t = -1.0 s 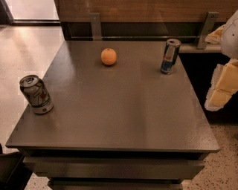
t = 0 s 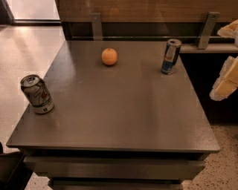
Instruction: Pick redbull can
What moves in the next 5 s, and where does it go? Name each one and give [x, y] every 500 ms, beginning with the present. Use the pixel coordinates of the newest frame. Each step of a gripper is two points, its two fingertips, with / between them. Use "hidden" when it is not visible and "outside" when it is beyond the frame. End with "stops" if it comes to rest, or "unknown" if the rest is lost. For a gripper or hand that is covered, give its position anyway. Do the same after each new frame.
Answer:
robot gripper: [213, 96]/[219, 33] [208, 87]/[223, 32] [194, 78]/[219, 31] [185, 68]/[211, 30] [178, 63]/[204, 30] [172, 61]/[198, 31] [166, 59]/[191, 32] [163, 58]/[185, 34] [161, 60]/[181, 39] [158, 57]/[174, 43] [159, 53]/[168, 45]

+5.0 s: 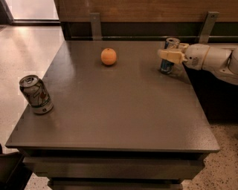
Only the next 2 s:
Red Bull can: [170, 56] [168, 56] [170, 50] [173, 41] [176, 32]
robot gripper: [159, 53]/[168, 45] [159, 53]/[168, 46] [160, 47]/[169, 40] [163, 38]/[173, 30] [165, 30]/[176, 21]

